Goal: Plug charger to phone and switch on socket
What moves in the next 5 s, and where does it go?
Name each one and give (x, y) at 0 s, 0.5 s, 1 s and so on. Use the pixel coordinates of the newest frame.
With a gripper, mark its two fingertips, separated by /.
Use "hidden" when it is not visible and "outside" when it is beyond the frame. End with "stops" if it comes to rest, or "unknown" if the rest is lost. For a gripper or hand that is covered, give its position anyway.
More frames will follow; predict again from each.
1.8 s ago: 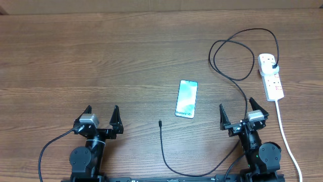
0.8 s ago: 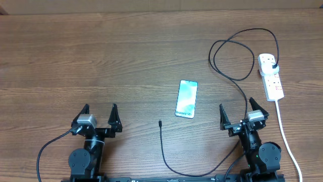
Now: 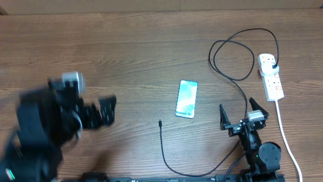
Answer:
Galaxy smartphone: (186, 99) (186, 99) (186, 99) (186, 99) (186, 99) (186, 99) (183, 97) (168, 86) (159, 82) stops
robot's left gripper: (85, 98)/(115, 96) (120, 49)/(141, 47) (157, 72)/(160, 72) (170, 100)/(193, 103) (176, 98)/(199, 103) (175, 96)/(197, 100) (175, 97)/(193, 100) (154, 86)/(172, 85) (149, 83)/(171, 83) (150, 79)/(173, 78) (150, 76)/(174, 74)

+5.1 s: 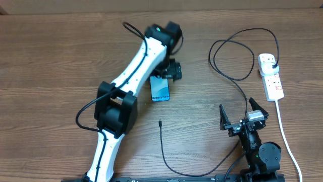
Galaxy smartphone: (159, 82) (159, 82) (159, 82) (159, 82) (159, 82) (159, 82) (159, 82) (159, 83) (160, 82) (162, 83) (167, 87)
robot's left gripper: (151, 83)/(174, 81) (151, 87)/(173, 84) (148, 87)/(170, 84) (149, 89)/(170, 86) (148, 90)/(170, 87) (149, 88)/(170, 85) (150, 87)/(170, 83) (152, 86)/(168, 84) (154, 91)/(169, 85) (155, 89)/(170, 82) (160, 90)/(175, 84)
robot's right gripper: (222, 105)/(250, 99) (222, 105)/(250, 99) (222, 105)/(250, 99) (222, 105)/(250, 99) (222, 105)/(250, 99) (222, 105)/(250, 99) (222, 105)/(250, 99) (222, 105)/(250, 99) (222, 105)/(250, 99) (222, 106)/(249, 99) (219, 107)/(242, 101)

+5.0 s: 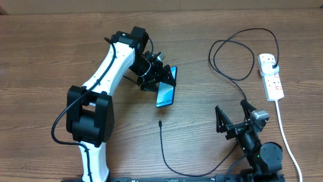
Galaxy smartphone: (167, 87) (167, 86) (171, 86) (174, 85) (175, 85) (175, 85) (175, 75) (176, 62) (177, 50) (179, 49) (181, 50)
robot's left gripper: (160, 90)/(175, 84) (161, 90)/(176, 84) (164, 90)/(179, 84) (168, 89)/(182, 83) (169, 89)/(183, 82) (169, 89)/(183, 82) (171, 85)/(186, 78) (181, 66)/(183, 61) (184, 43)/(185, 41) (185, 47)/(185, 44) (186, 49)/(187, 48)
robot's right gripper: (219, 107)/(242, 101) (233, 92)/(261, 90) (208, 80)/(227, 84) (177, 95)/(192, 99) (171, 94)/(182, 97) (175, 94)/(177, 95) (178, 92)/(178, 92) (179, 74)/(179, 74) (176, 65)/(176, 65) (181, 67)/(181, 67) (182, 67)/(182, 67)

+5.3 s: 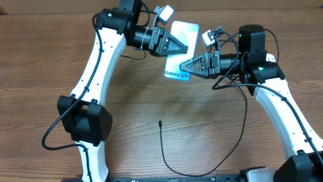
Galaxy smartphone: (182, 51) (175, 66) (168, 82) (162, 96) (161, 100) (160, 100) (158, 99) (153, 89) (147, 79) (140, 79) (129, 84)
robot's left gripper: (187, 50)/(187, 49) (167, 63)/(167, 63) (160, 83)/(160, 83) (162, 94)/(163, 94) (158, 97)/(162, 97) (158, 97)/(161, 97) (157, 98)/(160, 99) (159, 97)/(159, 97) (151, 78)/(151, 78) (144, 78)/(144, 78) (132, 80)/(132, 80)
robot's right gripper: (182, 67)/(182, 68) (182, 66)/(189, 75) (201, 87)/(222, 96) (204, 83)/(225, 91) (204, 83)/(225, 91) (204, 83)/(225, 91) (204, 83)/(225, 91) (204, 83)/(225, 91) (204, 83)/(225, 91) (201, 80)/(222, 88) (182, 95)/(198, 98)

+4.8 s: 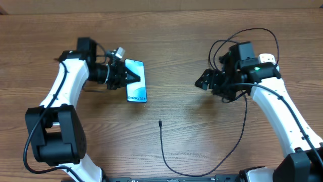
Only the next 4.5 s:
Galaxy smartphone: (136, 81) (119, 89) (118, 87) (118, 86) (118, 85) (114, 84) (108, 85) (111, 85) (118, 85) (123, 86)
black charger cable plug: (160, 124) (160, 124) hidden hidden hidden hidden (140, 112) (129, 113) stops
robot's left gripper: (139, 79)/(139, 79) (122, 85)/(122, 85) (121, 83)/(121, 83) (121, 82)/(121, 82) (121, 81)/(121, 81) (120, 80)/(120, 80) (106, 81)/(106, 81) (115, 81)/(115, 81) (124, 81)/(124, 81) (124, 81)/(124, 81)
robot's right gripper: (196, 85)/(212, 92) (165, 111)/(182, 111) (154, 131)/(168, 130) (161, 130)/(166, 130) (162, 127)/(164, 127) (168, 130)/(168, 130) (138, 116)/(138, 116) (134, 118)/(134, 118) (132, 120)/(132, 120) (133, 115)/(133, 115)

